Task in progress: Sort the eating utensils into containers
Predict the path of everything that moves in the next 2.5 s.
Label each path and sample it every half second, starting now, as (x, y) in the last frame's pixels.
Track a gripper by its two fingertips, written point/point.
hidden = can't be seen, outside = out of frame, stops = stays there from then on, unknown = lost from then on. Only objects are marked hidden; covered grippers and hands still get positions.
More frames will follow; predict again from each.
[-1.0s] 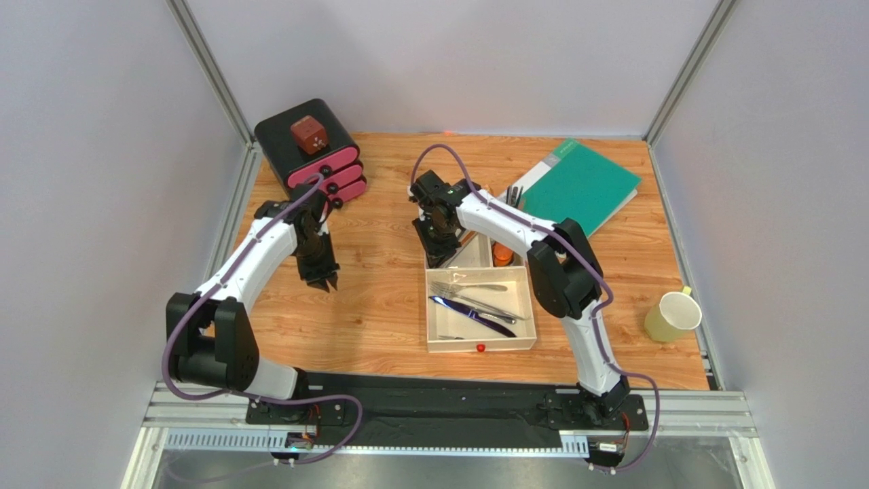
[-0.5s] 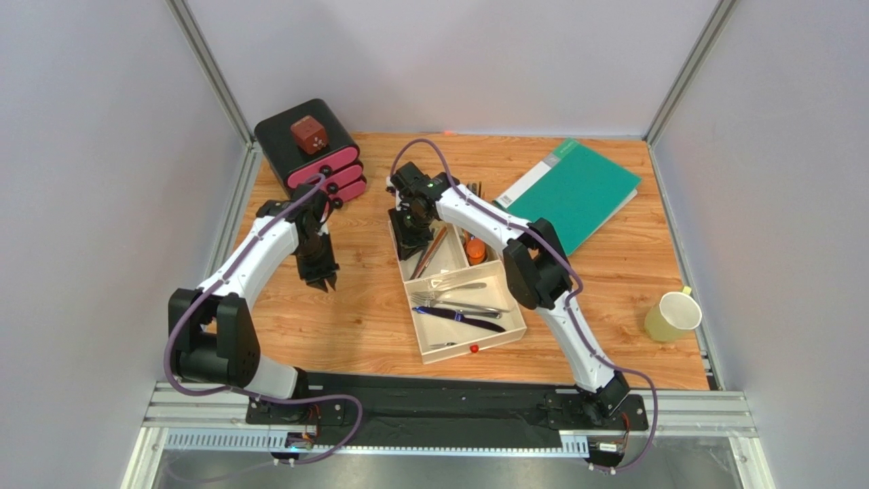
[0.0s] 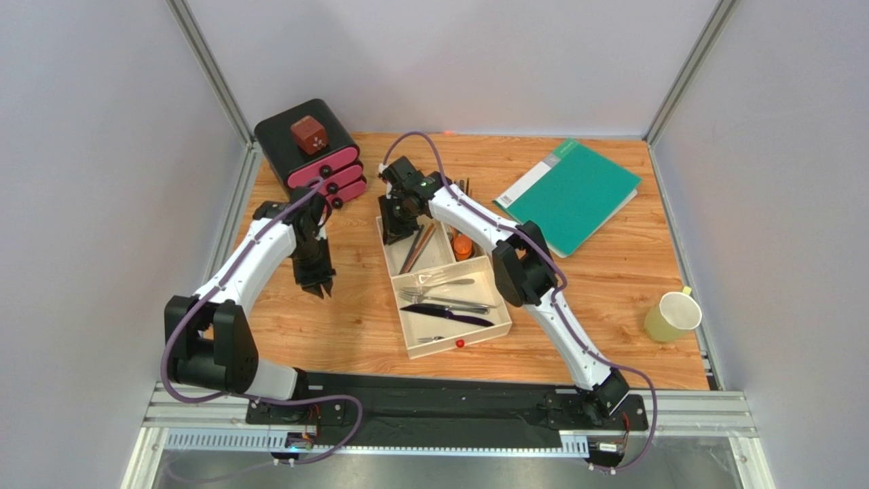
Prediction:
cream utensil organizer tray: (441, 277) (428, 266) (421, 254) stops
robot's left gripper: (325, 295)/(329, 294) (315, 299)/(320, 297) (314, 303)/(319, 302) (325, 299)/(330, 298) (333, 283)/(339, 281) (328, 266)/(335, 263)
robot's right gripper: (385, 243)/(389, 242) (386, 219)/(391, 219) (397, 219)/(402, 220) (371, 219)/(376, 219) (468, 225)/(478, 227) (478, 201)/(488, 206)

